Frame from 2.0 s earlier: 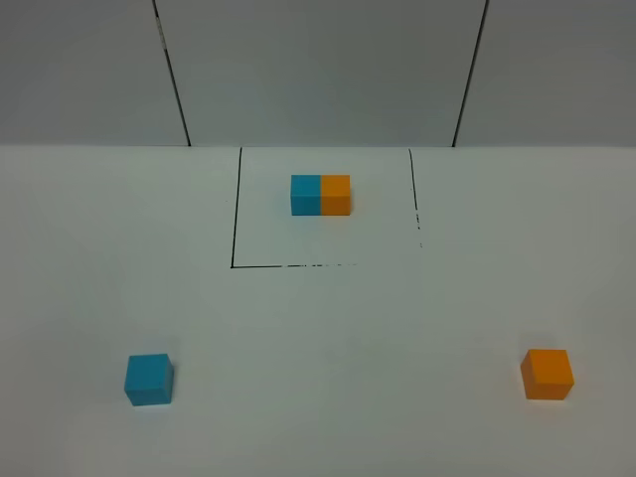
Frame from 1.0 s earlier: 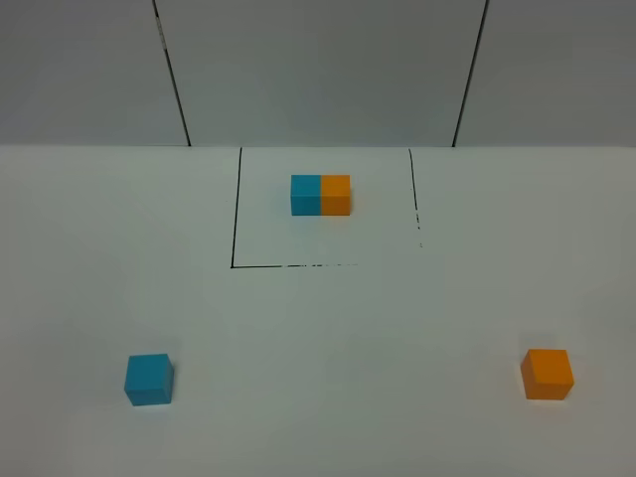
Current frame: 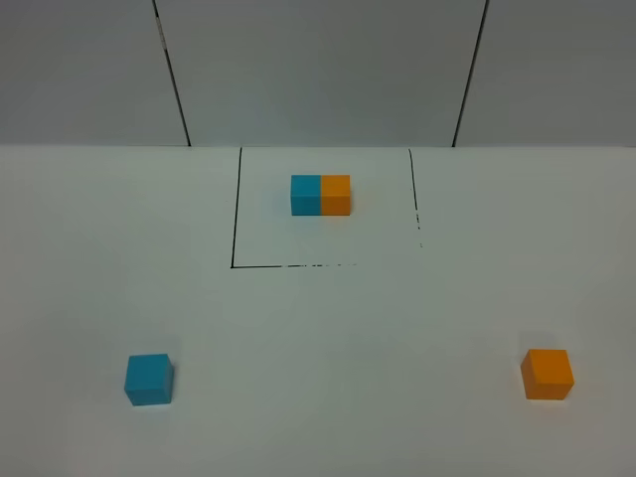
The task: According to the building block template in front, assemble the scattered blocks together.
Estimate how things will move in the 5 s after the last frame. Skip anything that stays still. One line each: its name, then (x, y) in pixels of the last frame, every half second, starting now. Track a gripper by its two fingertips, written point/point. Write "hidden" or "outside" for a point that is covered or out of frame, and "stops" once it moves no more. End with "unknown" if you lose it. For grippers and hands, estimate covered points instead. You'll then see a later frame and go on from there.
blue cube: (149, 380) (149, 380) (149, 380) (149, 380) (149, 380) (149, 380) (149, 380) (149, 380) (147, 377) (162, 346) (252, 330)
left gripper: outside (0, 444)/(15, 424) (0, 361)/(81, 352) (47, 364)/(137, 362) (84, 377)/(171, 378) (92, 387)/(176, 388) (99, 404)/(180, 402) (111, 406)/(186, 403) (120, 403)/(168, 402) (143, 366)/(184, 370) (242, 336)/(259, 365)

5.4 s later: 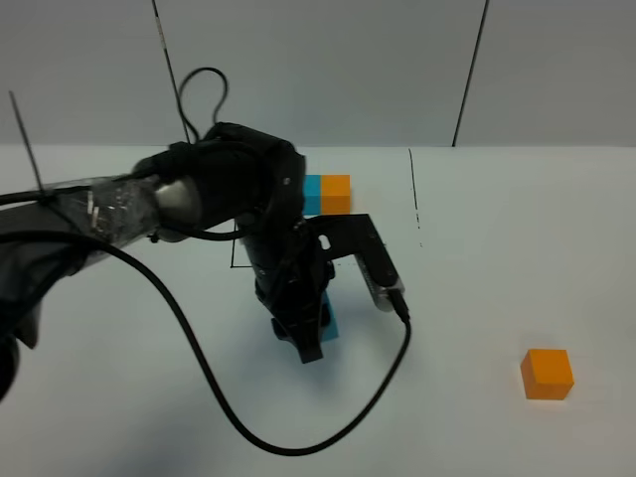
blue cube: (317, 318) (347, 328) (356, 335) (362, 337) stops
left gripper: (313, 315)/(313, 361) (345, 323)/(343, 370) (354, 329)/(351, 377) (358, 332)/(354, 380) (360, 334)/(357, 383) (363, 332)/(356, 387) (365, 315)/(341, 391) (345, 280)/(336, 341) (121, 211)/(184, 236) (10, 234)/(33, 241) outside

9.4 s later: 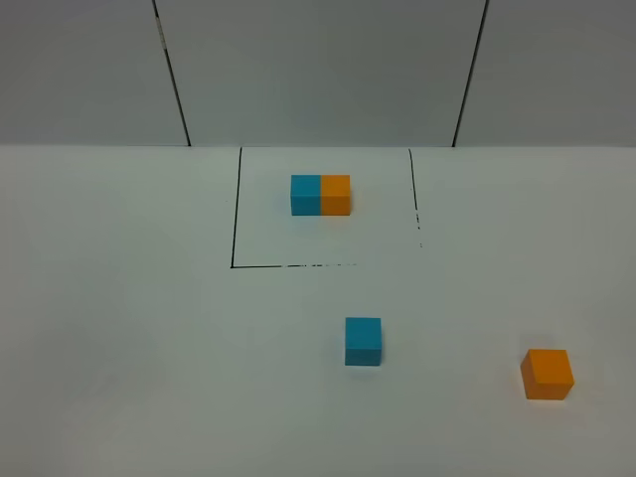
orange cube: (547, 374) (547, 374) (547, 374) (547, 374) (547, 374) (547, 374) (547, 374) (547, 374) (544, 375) (516, 341) hidden
right gripper: outside outside outside (569, 410)/(631, 418) (514, 386)/(616, 388) (505, 387)/(602, 384) (500, 398)/(591, 393) (503, 398)/(578, 394) (517, 397)/(569, 392) (489, 369)/(531, 345) (457, 364)/(478, 322)

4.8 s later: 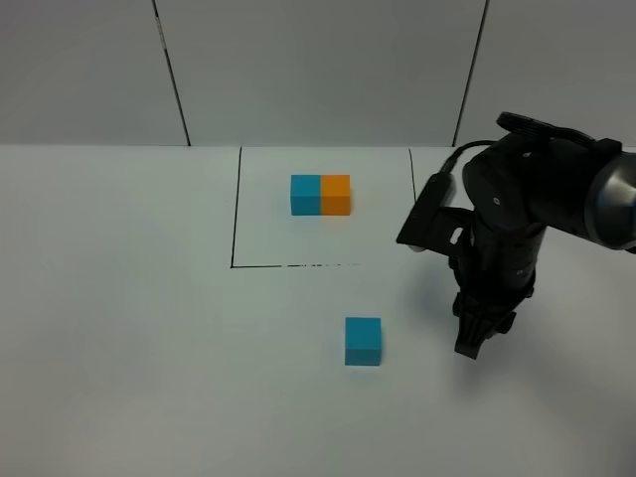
orange cube: hidden hidden (425, 344) (424, 346) (421, 347) (416, 343) (408, 341) (404, 341) (403, 342) stops
right gripper: (465, 356)/(492, 316) (445, 376)/(456, 330) (429, 393)/(426, 342) (432, 395)/(426, 344) (433, 395)/(425, 344) (431, 392)/(422, 341) (422, 386)/(414, 337) (417, 386)/(409, 336) stops

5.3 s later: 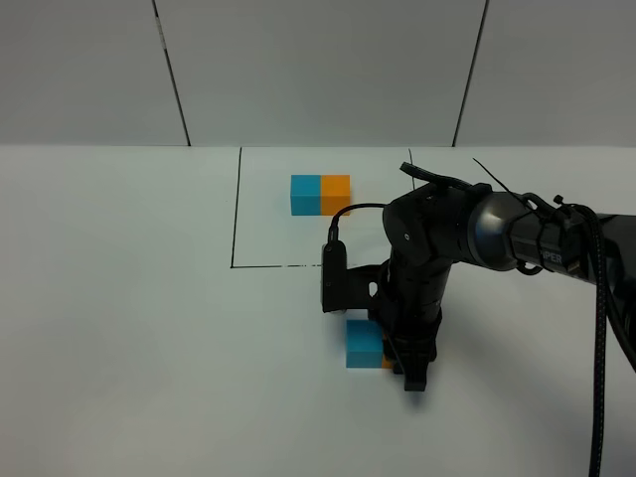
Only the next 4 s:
right gripper: (414, 390)/(405, 339) (407, 391)/(402, 326) (397, 380)/(404, 308) (514, 357)/(521, 308) outside outside outside outside outside

